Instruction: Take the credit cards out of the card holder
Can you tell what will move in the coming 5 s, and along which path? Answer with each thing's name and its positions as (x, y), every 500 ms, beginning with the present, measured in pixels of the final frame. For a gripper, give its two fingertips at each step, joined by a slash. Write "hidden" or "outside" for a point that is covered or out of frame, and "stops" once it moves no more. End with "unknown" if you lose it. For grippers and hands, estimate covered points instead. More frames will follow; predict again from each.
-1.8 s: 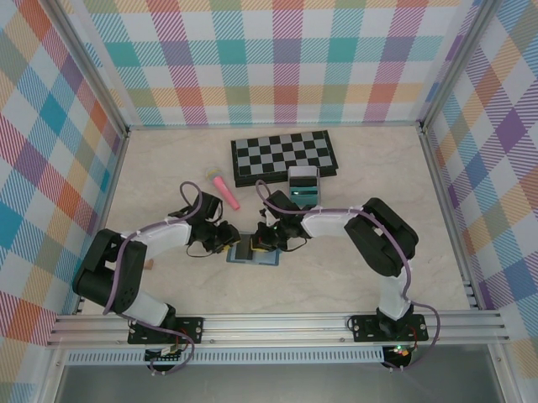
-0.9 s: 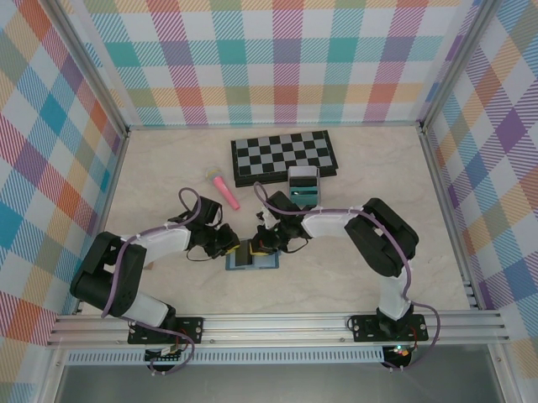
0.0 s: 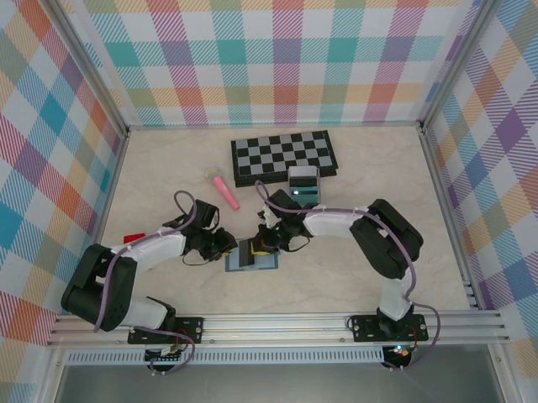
black credit card: (246, 253) (262, 231) (270, 209) (265, 198) (262, 189) (275, 177) (298, 161) (301, 165) (302, 173) (304, 178) (304, 179)
left gripper: (225, 256)/(236, 248) (224, 249)/(245, 228) (236, 226)/(254, 207) (245, 205)/(258, 190) (250, 191)/(260, 179) (234, 199)/(252, 179) (208, 218)/(236, 198) (201, 224)/(232, 205) stops
right gripper: (253, 254)/(251, 246) (269, 233)/(268, 227) (277, 212)/(277, 207) (272, 200)/(271, 196) (268, 190)/(267, 186) (279, 177)/(278, 172) (303, 165)/(299, 159) (306, 167)/(303, 162) (305, 175)/(303, 172) (307, 180)/(306, 176) (307, 181)/(306, 177)

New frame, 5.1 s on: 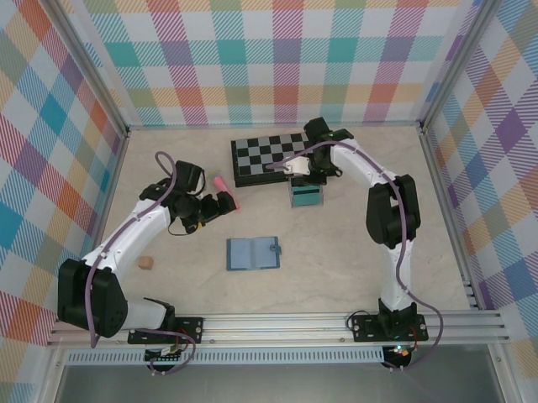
left gripper: (203, 227)/(235, 208) (203, 228)/(235, 209) (207, 239)/(236, 220) (211, 247)/(238, 229) (218, 253)/(239, 239) (223, 257)/(240, 245) (225, 256)/(239, 247) (223, 254)/(237, 246) (226, 254)/(238, 247) (233, 255)/(244, 249) (234, 254)/(246, 248)
right gripper: (307, 181)/(306, 177) (306, 180)/(303, 172) (314, 187)/(312, 172) (309, 202)/(301, 188) (294, 226)/(276, 218) (284, 243)/(260, 239) (282, 246)/(260, 243) stops

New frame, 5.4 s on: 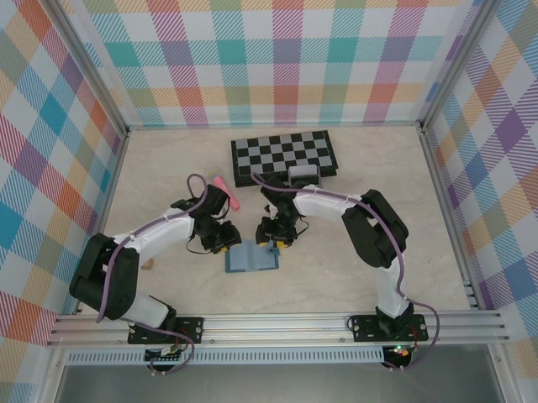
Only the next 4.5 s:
left gripper: (224, 251)/(240, 243) (224, 256)/(242, 247) (230, 255)/(242, 250) (215, 235)/(237, 227) (201, 222)/(226, 213) (186, 225)/(199, 217) (194, 217)/(204, 208) (200, 213)/(208, 202) stops
right gripper: (281, 247)/(260, 245) (281, 247)/(260, 245) (281, 247)/(260, 245) (295, 225)/(271, 221) (316, 211)/(292, 206) (365, 213)/(348, 207) (363, 212)/(348, 201) (362, 212)/(348, 198) stops

